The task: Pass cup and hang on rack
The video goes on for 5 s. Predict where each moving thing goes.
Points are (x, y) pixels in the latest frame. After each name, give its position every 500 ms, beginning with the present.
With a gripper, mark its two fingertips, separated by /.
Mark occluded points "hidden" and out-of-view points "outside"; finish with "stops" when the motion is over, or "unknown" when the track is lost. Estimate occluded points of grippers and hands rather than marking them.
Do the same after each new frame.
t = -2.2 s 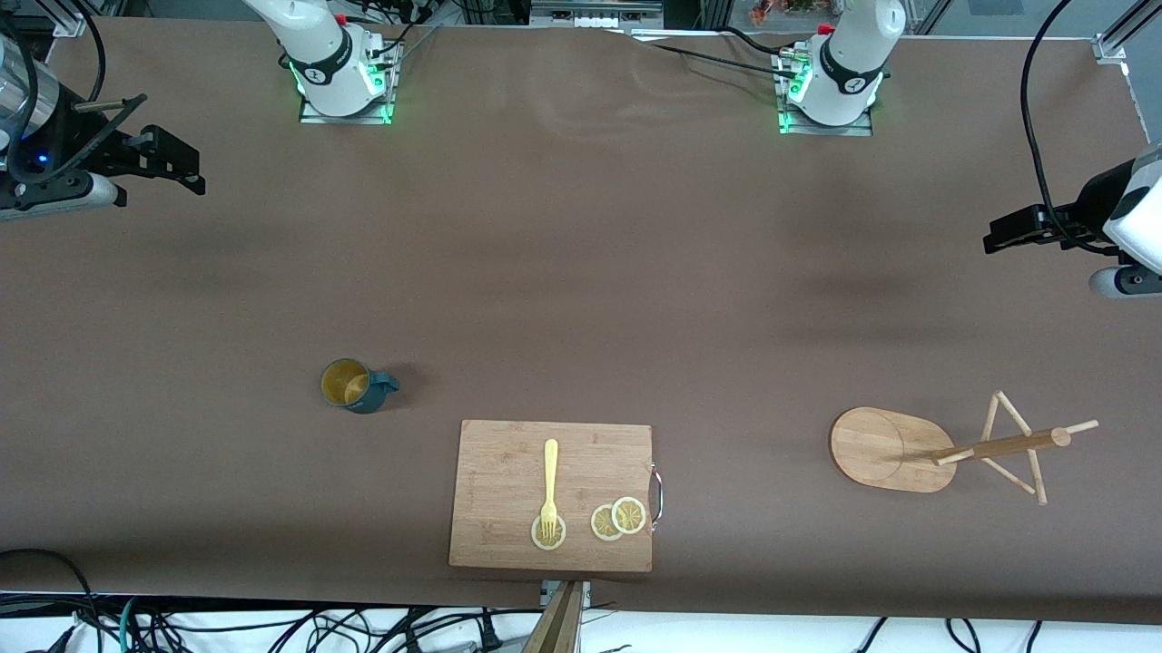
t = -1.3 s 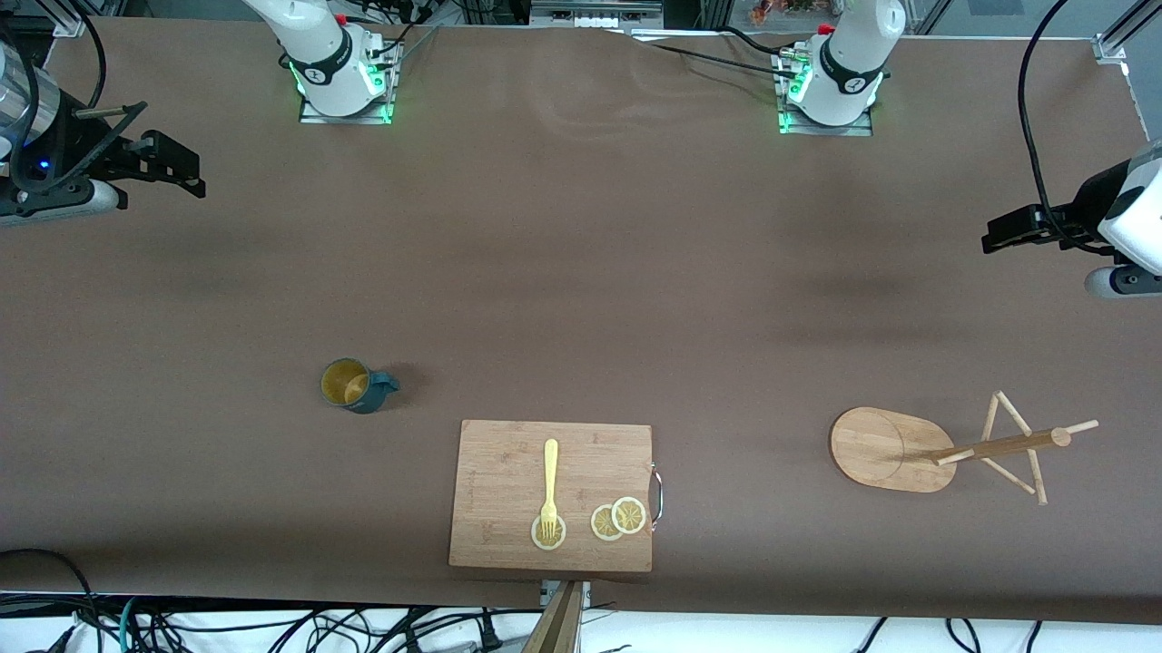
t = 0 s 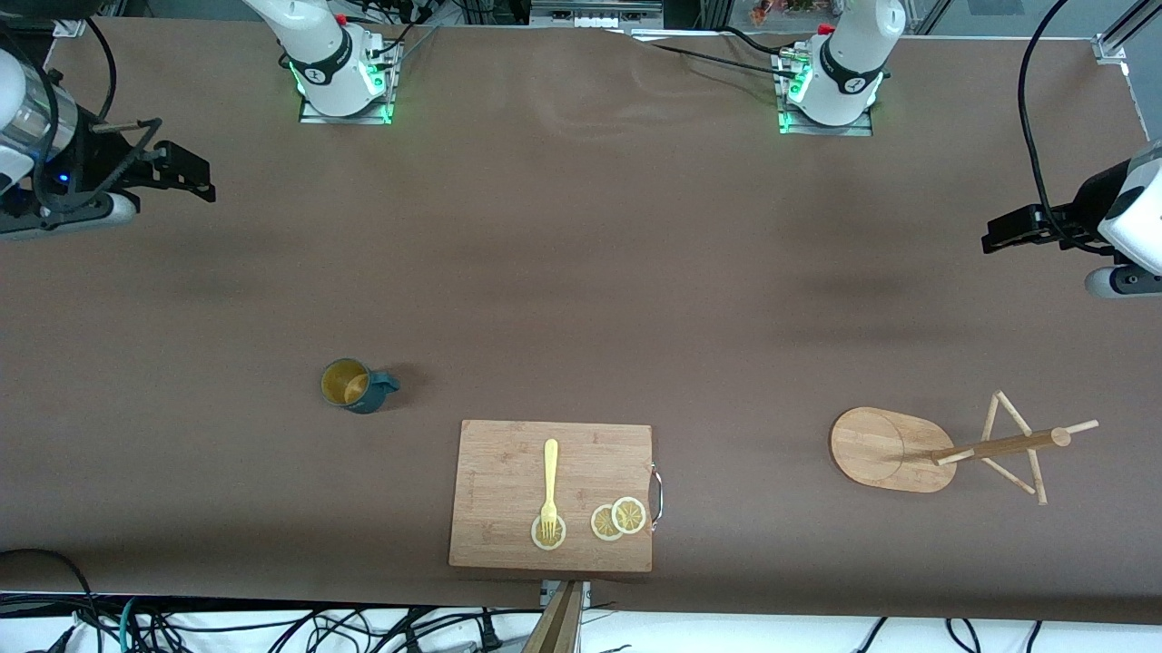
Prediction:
teal mug with yellow interior: (358, 386) (358, 386) (358, 386) (358, 386) (358, 386) (358, 387) (379, 382) (457, 357) (551, 315) (630, 269) (657, 254)
robot's right gripper: (142, 207)/(210, 196) (209, 303)/(270, 293) (281, 369)/(333, 360) (291, 380)/(339, 372) (311, 386)/(345, 380) (325, 385)/(337, 383) (329, 392)/(331, 391) (398, 372)/(401, 372) (526, 308)/(528, 308) (619, 260)/(621, 260) (631, 250)/(636, 250)

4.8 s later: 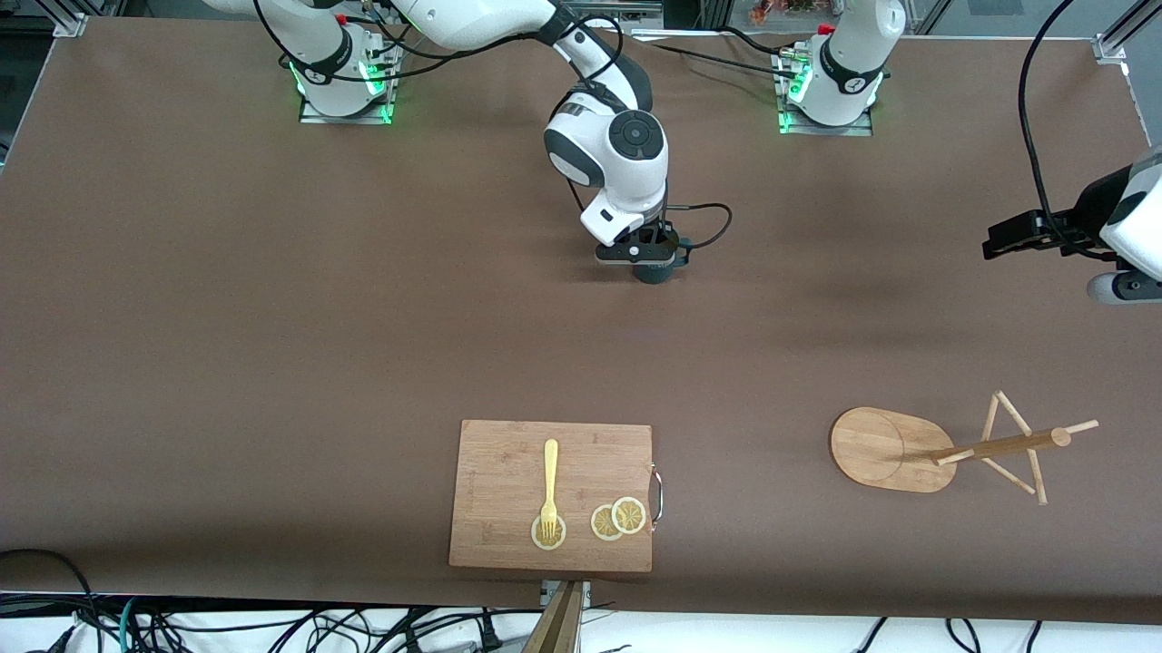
robot's left gripper: (987, 250)/(1057, 247) (963, 241)/(1032, 248) (922, 215)/(970, 260) (856, 216)/(871, 272) (792, 233)/(800, 287) (753, 233)/(758, 283) (717, 237)/(725, 283) (700, 241)/(710, 283) (684, 236)/(694, 278) (676, 234)/(688, 276) (672, 250)/(675, 263)
robot's right gripper: (632, 250)/(634, 250) (626, 249)/(647, 250) (608, 257)/(645, 260) (446, 288)/(508, 295) (260, 271)/(327, 271) (176, 230)/(245, 225) (153, 230)/(221, 224) (149, 233)/(219, 227) (131, 236)/(203, 231) stops

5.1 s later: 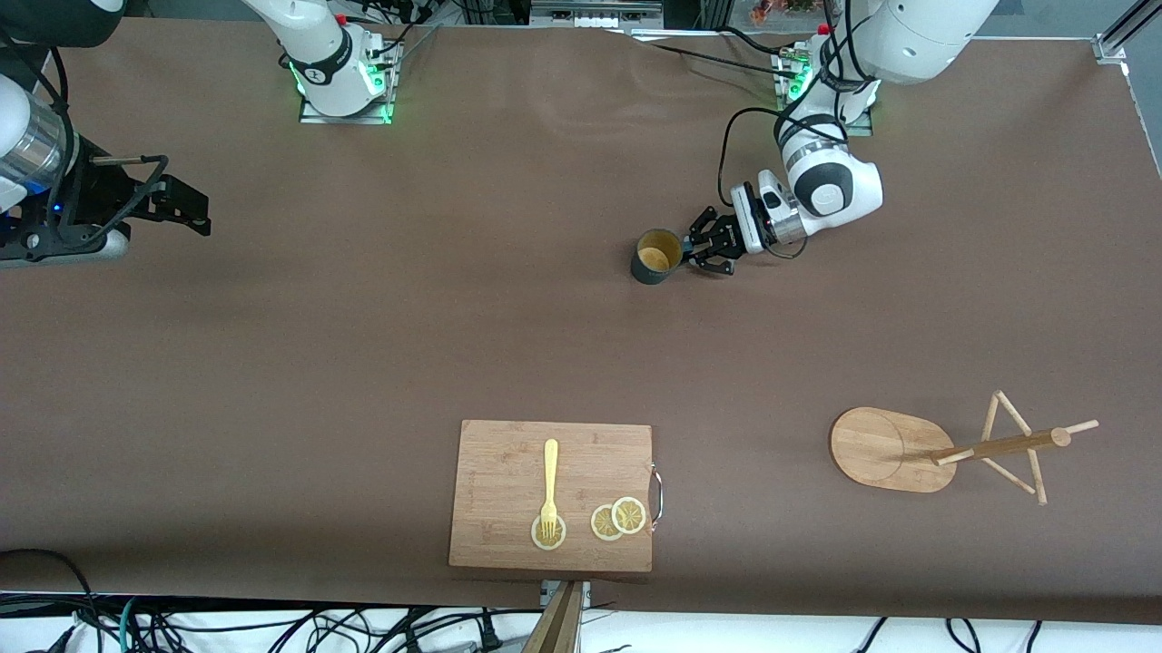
teal mug with yellow interior: (657, 256) (686, 270) (744, 267) (829, 272) (910, 300) (958, 354) (976, 385) (986, 400) stops
robot's left gripper: (673, 253)/(676, 263) (695, 266)/(699, 277) (749, 250)/(752, 261) (845, 237)/(844, 247) (920, 264)/(913, 270) (966, 324)/(955, 327) (977, 351)/(964, 354) (984, 367)/(970, 369) (998, 369)/(984, 371) (1006, 367)/(978, 372) (1008, 333)/(952, 341)

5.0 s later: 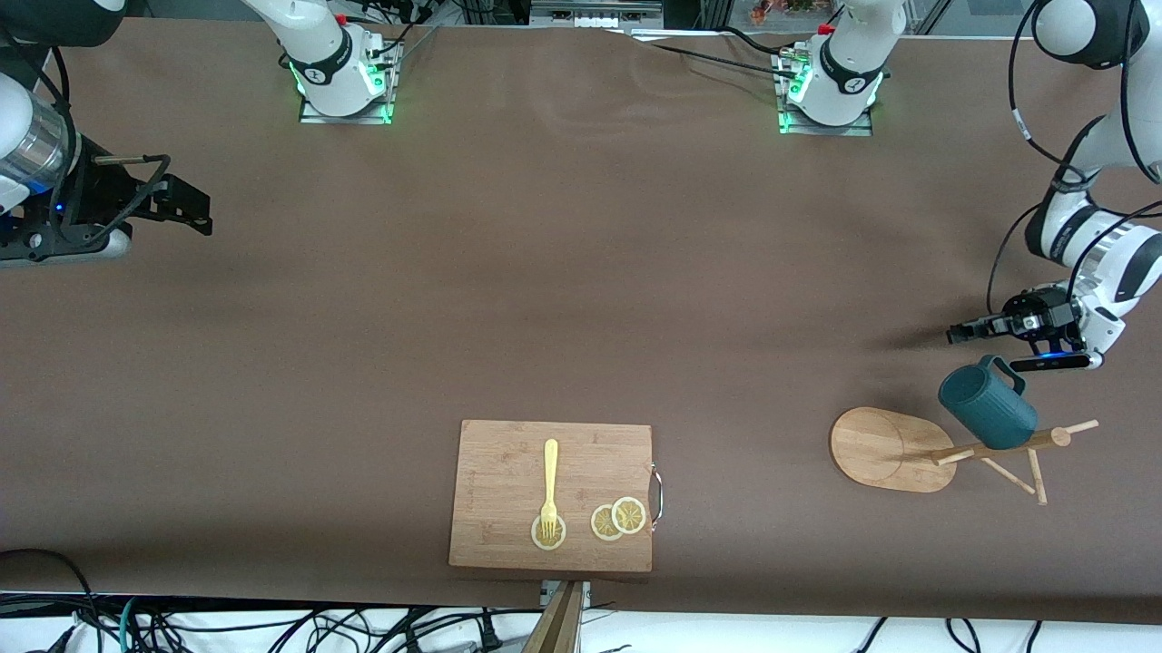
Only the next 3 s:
robot's left gripper: (1006, 328)/(951, 336) (1002, 265)/(964, 276) (1015, 244)/(1010, 256) (984, 259)/(1032, 271) (1034, 255)/(1107, 268) (1007, 235)/(1078, 237) (1005, 218)/(1076, 219)

